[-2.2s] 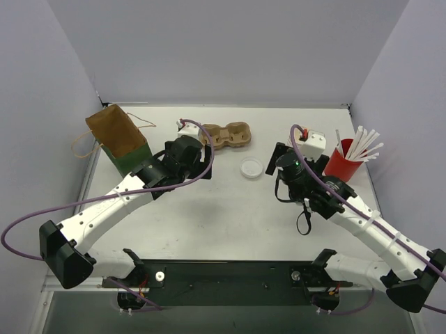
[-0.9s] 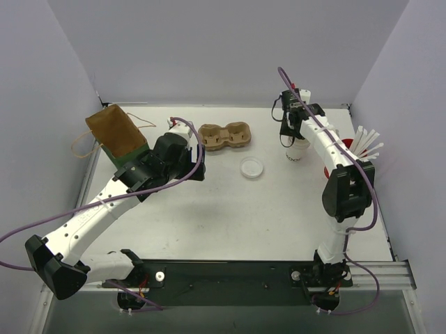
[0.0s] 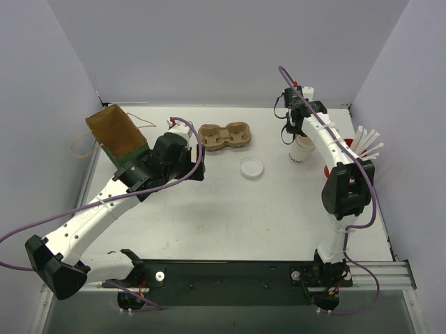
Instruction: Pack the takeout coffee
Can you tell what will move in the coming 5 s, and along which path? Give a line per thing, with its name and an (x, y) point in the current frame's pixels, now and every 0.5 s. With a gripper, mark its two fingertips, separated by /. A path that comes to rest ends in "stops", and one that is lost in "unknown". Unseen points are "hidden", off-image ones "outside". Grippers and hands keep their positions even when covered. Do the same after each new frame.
white paper cup: (302, 147) (303, 134) (288, 140) (268, 175) (266, 199) stops
robot's left gripper: (179, 165)/(204, 168) (180, 165)/(204, 168) (174, 163)/(199, 164) (167, 163)/(192, 162) (170, 168)/(194, 167) stops
robot's right gripper: (298, 132)/(300, 132) (298, 120)/(300, 120) (289, 114)/(291, 114) (255, 183)/(257, 182) (257, 192)/(259, 191) (246, 183)/(254, 181) (235, 167)/(239, 166) (238, 167)/(242, 166) (241, 170)/(244, 169) stops

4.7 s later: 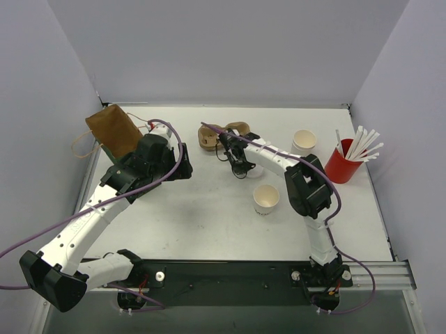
white plastic lid: (253, 167) (255, 167) (257, 166) (258, 161) (256, 148) (242, 142) (228, 140) (224, 133) (222, 131) stops
robot's left gripper: (168, 170)/(191, 168) (168, 170)/(191, 168) (169, 171)/(192, 169) (174, 173)/(196, 172) (193, 168)/(212, 167) (211, 157)/(225, 158) (215, 149)/(226, 150) (211, 141)/(220, 143) (212, 137)/(219, 139) (214, 132)/(220, 135) (215, 131)/(221, 134)
robot's right gripper: (243, 172)/(244, 171) (244, 171)/(245, 171) (245, 166)/(247, 165) (247, 160)/(248, 159) (245, 142)/(247, 142) (238, 135)/(239, 136) (229, 129)/(229, 130) (226, 123)/(226, 124) (225, 120)/(225, 121) stops

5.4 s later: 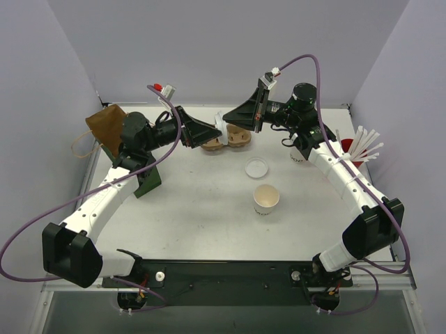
white plastic lid: (221, 129) (220, 129) (219, 129) (219, 129) (217, 129) (218, 131) (224, 137) (240, 151) (261, 184) (262, 191) (263, 194)
robot's left gripper: (216, 127)/(221, 131) (211, 126)/(218, 131) (211, 127)/(216, 132) (211, 125)/(217, 132) (212, 125)/(217, 131) (213, 125)/(218, 130) (213, 128)/(219, 133) (225, 140)/(235, 145) (253, 172)/(270, 182) (257, 183)/(273, 196) (257, 183)/(273, 198)
robot's right gripper: (223, 118)/(223, 119) (223, 118)/(223, 119) (221, 118)/(221, 120) (221, 117)/(221, 119) (219, 119)/(220, 120) (219, 120)/(219, 122) (220, 123)/(222, 128) (263, 132)/(271, 135) (290, 179)/(300, 183) (311, 190)/(320, 195) (311, 190)/(320, 196)

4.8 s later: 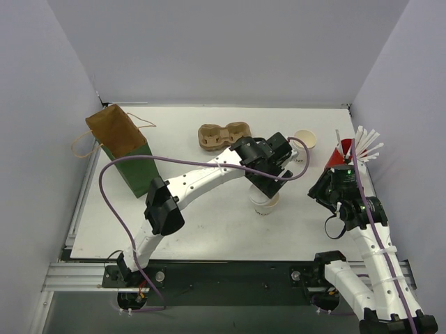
robot's left gripper: (255, 183)/(271, 197) (260, 185)/(275, 199) (261, 183)/(276, 198) (261, 183)/(276, 198) (262, 183)/(277, 198) (262, 181)/(279, 198) (262, 176)/(279, 192) (253, 163)/(272, 177) (240, 167)/(248, 169) (244, 173)/(251, 175) (247, 177)/(253, 179)
robot's right gripper: (311, 190)/(321, 196) (310, 190)/(320, 196) (309, 191)/(318, 196) (309, 191)/(318, 196) (307, 191)/(316, 197) (307, 192)/(316, 197) (306, 192)/(315, 198) (297, 193)/(306, 198) (289, 188)/(296, 191) (290, 199)/(293, 201) (282, 201)/(285, 202)

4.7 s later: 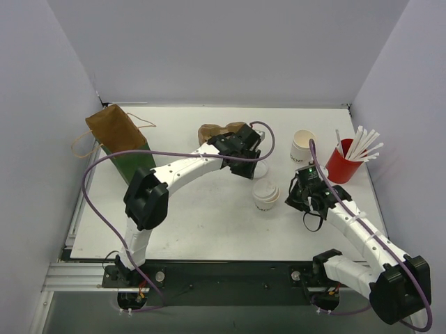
robot's left gripper: (246, 176)/(252, 178) (248, 178)/(255, 180) (252, 179)/(258, 181) (254, 178)/(260, 181) (255, 177)/(262, 179) (255, 170)/(263, 173) (243, 175)/(252, 177) (243, 176)/(252, 178) (243, 176)/(252, 178) (248, 180)/(257, 182) (254, 184)/(261, 186)
robot's right gripper: (286, 201)/(288, 202) (280, 199)/(282, 200) (279, 199)/(281, 200) (277, 201)/(279, 202) (278, 203)/(280, 205) (288, 192)/(294, 195) (276, 184)/(286, 186) (275, 186)/(286, 188) (277, 190)/(283, 191) stops

